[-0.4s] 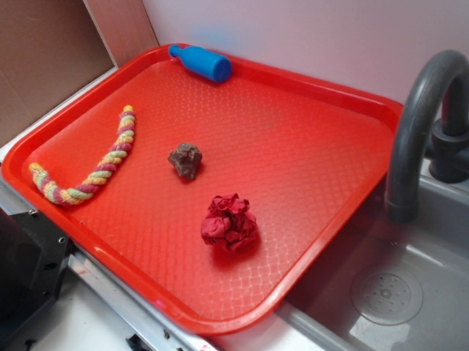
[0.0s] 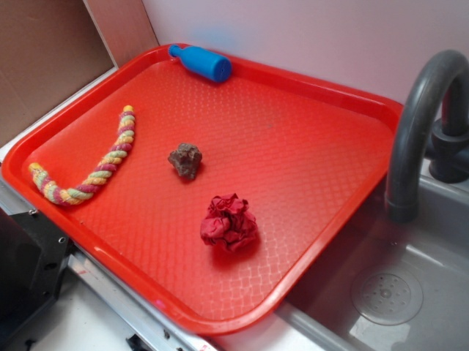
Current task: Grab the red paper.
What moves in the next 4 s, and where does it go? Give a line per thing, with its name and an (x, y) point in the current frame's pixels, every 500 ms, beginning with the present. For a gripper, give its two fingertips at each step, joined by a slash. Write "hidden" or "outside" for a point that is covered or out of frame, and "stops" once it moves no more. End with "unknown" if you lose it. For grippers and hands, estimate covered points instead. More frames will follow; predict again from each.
crumpled red paper: (229, 222) (229, 222) (229, 222) (226, 222) (222, 221) (218, 220) (209, 219) (198, 216) (163, 132)
robot's right gripper: outside (21, 44)/(78, 33) (129, 116)/(204, 89) (196, 174)/(269, 150) (205, 214)/(275, 198) (203, 228)/(271, 216) (198, 234)/(263, 226) (202, 228)/(247, 222) (178, 138)/(219, 134)

